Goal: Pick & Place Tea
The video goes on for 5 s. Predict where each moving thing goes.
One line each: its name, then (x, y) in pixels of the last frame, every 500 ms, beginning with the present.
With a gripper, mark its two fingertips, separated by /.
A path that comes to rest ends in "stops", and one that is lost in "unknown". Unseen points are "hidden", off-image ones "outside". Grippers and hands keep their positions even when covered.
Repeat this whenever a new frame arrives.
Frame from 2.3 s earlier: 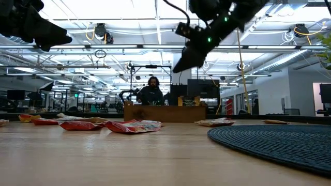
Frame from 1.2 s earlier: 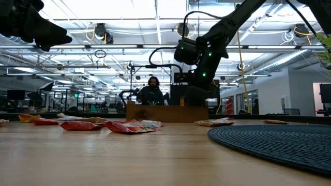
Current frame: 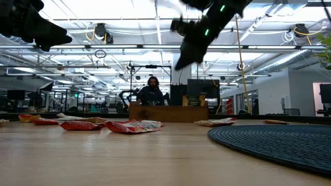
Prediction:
yellow and red tea packet: (29, 118) (29, 118) (29, 118) (29, 118) (29, 118) (29, 118) (30, 118) (30, 118) (30, 118) (22, 118) (22, 119)
robot's left gripper: (73, 40)/(68, 33) (74, 37)/(69, 30) (76, 15)/(70, 3) (77, 20)/(74, 10) (82, 24)/(80, 14) (84, 60)/(83, 58) (34, 94)/(28, 102) (24, 103)/(16, 112) (27, 109)/(22, 119) (24, 119)/(18, 126) (18, 107)/(24, 113)
robot's right gripper: (177, 70)/(177, 70) (199, 39)/(199, 39) (220, 45)/(220, 45) (232, 52)/(232, 52) (242, 52)/(242, 52) (246, 73)/(246, 73) (248, 78)/(248, 78) stops

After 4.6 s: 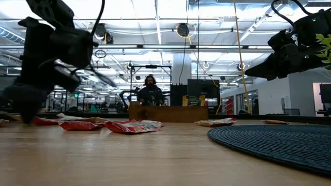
yellow and red tea packet: (20, 118) (23, 119) (23, 119) (23, 120) (23, 119) (29, 115) (55, 103) (108, 70) (147, 62) (159, 62) (167, 60)
robot's left gripper: (31, 117)/(26, 124) (18, 106)/(25, 112) (30, 110)/(37, 113) (19, 116)/(28, 120) (13, 124)/(22, 128) (17, 127)/(17, 127) (54, 106)/(54, 106) (109, 76)/(109, 76) (145, 66)/(145, 66) (157, 64)/(157, 64) (165, 63)/(165, 63)
robot's right gripper: (248, 78)/(248, 78) (248, 78)/(248, 78) (248, 78)/(248, 78) (248, 78)/(248, 78) (248, 78)/(248, 78) (248, 78)/(248, 78) (248, 78)/(248, 78) (248, 78)/(248, 78) (248, 78)/(248, 78) (243, 51)/(243, 51) (228, 59)/(228, 59)

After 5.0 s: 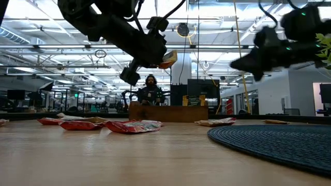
yellow and red tea packet: (167, 60) (168, 60) (170, 61) (172, 62) (183, 75) (191, 91) (191, 101) (190, 104) (192, 106) stops
robot's left gripper: (165, 63)/(165, 63) (167, 64)/(167, 64) (169, 65)/(169, 65) (168, 64)/(168, 65) (162, 53)/(163, 57) (169, 37)/(171, 38) (168, 30)/(170, 29) (168, 30)/(169, 30) (167, 34)/(168, 34) (166, 37)/(167, 38) (165, 39)/(166, 40)
robot's right gripper: (228, 59)/(228, 59) (180, 51)/(181, 54) (172, 48)/(173, 57) (171, 56)/(171, 56) (182, 65)/(182, 65) (193, 78)/(193, 78) (190, 90)/(190, 90) (189, 93)/(190, 93) (187, 74)/(191, 74) (184, 82)/(184, 82) (190, 108)/(190, 108)

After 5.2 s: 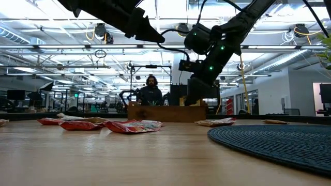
wooden tea box: (167, 113) (173, 113) (173, 113) (173, 113) (172, 113) (172, 113) (176, 113) (179, 113) stops
yellow and red tea packet: (191, 107) (197, 106) (197, 106) (196, 106) (195, 106) (195, 106) (199, 106) stops
robot's left gripper: (165, 39)/(166, 40) (165, 39)/(166, 40) (151, 76)/(152, 76) (154, 101)/(154, 102) (151, 98)/(151, 98) (147, 106)/(147, 106) (141, 110)/(141, 110) (136, 53)/(136, 53) (119, 26)/(119, 26) (97, 34)/(96, 33) (90, 39)/(90, 39)
robot's right gripper: (192, 108)/(192, 108) (189, 101)/(189, 101) (185, 42)/(185, 42) (201, 48)/(201, 48) (202, 46)/(202, 46) (202, 46)/(202, 46) (203, 47)/(203, 47) (212, 61)/(212, 61) (220, 69)/(220, 69) (220, 69)/(220, 69) (226, 70)/(226, 70)

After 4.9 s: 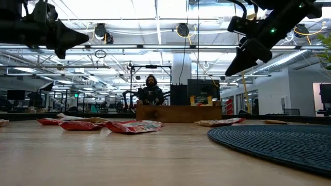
tan tea packet: (276, 122) (276, 122) (276, 122) (276, 122) (275, 122) (272, 122) (270, 122) (250, 100) (224, 71) (209, 59) (202, 59)
robot's left gripper: (90, 38)/(90, 38) (90, 39)/(90, 39) (90, 40)/(90, 38) (90, 40)/(90, 38) (90, 40)/(90, 37) (90, 40)/(90, 38) (90, 40)/(90, 38) (90, 40)/(90, 38) (90, 40)/(90, 38) (90, 32)/(89, 30) (97, 35)/(97, 32)
robot's right gripper: (225, 72)/(225, 72) (235, 69)/(235, 69) (230, 56)/(230, 56) (232, 66)/(233, 66) (263, 99)/(269, 99) (273, 119)/(277, 117) (278, 123)/(279, 123) (255, 100)/(255, 99) (220, 69)/(220, 69) (210, 59)/(210, 59) (201, 63)/(201, 63)

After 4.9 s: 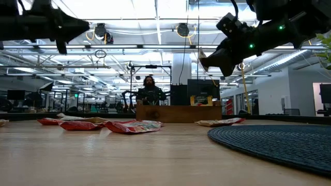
tan tea packet: (203, 59) (196, 56) (197, 58) (196, 54) (196, 52) (196, 52) (196, 51) (177, 35) (160, 56) (156, 86) (154, 96)
robot's left gripper: (92, 28)/(91, 24) (141, 36)/(143, 26) (193, 35)/(200, 21) (186, 47)/(195, 37) (195, 47)/(204, 35) (194, 49)/(203, 38) (200, 43)/(200, 42) (179, 23)/(179, 23) (161, 46)/(161, 46) (159, 76)/(159, 76) (156, 86)/(156, 86)
robot's right gripper: (203, 62)/(203, 62) (196, 59)/(196, 59) (197, 61)/(197, 61) (196, 57)/(196, 57) (195, 54)/(195, 54) (195, 54)/(195, 54) (195, 55)/(195, 54) (195, 49)/(197, 48) (198, 46)/(200, 45) (198, 46)/(200, 46) (198, 48)/(201, 48)

